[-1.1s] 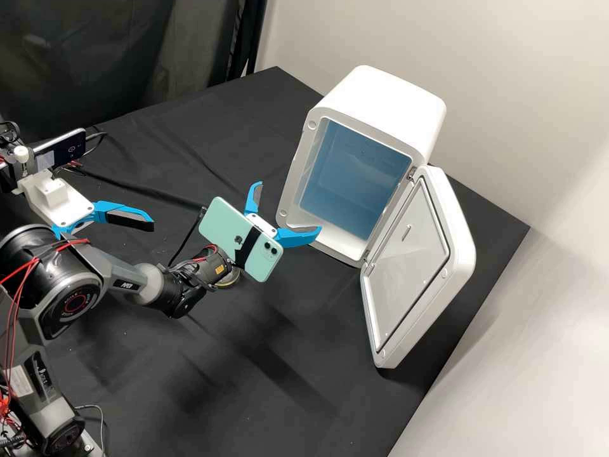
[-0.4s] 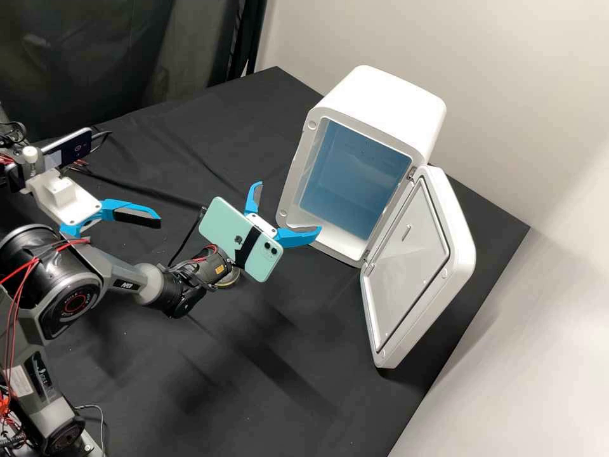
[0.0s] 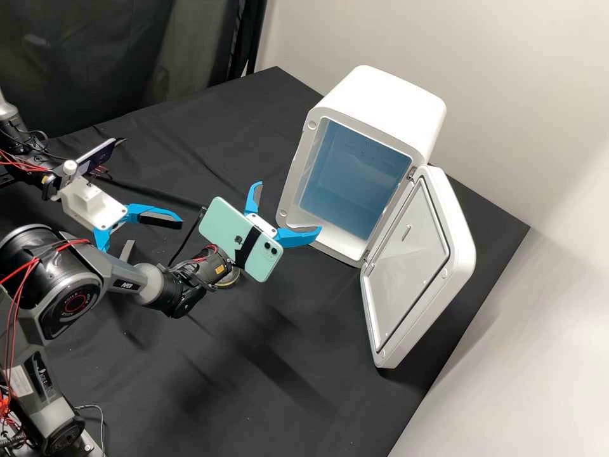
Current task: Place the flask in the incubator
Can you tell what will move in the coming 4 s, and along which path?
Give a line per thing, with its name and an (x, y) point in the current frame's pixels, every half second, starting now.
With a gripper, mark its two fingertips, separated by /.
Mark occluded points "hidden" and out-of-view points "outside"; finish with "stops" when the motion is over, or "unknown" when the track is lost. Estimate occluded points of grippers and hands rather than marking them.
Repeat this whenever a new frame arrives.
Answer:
robot's left gripper: (115, 271)/(174, 220) (126, 274)/(179, 223) (158, 256)/(194, 207) (153, 271)/(191, 221) (142, 278)/(186, 235) (143, 273)/(185, 234) (148, 266)/(187, 228) stops

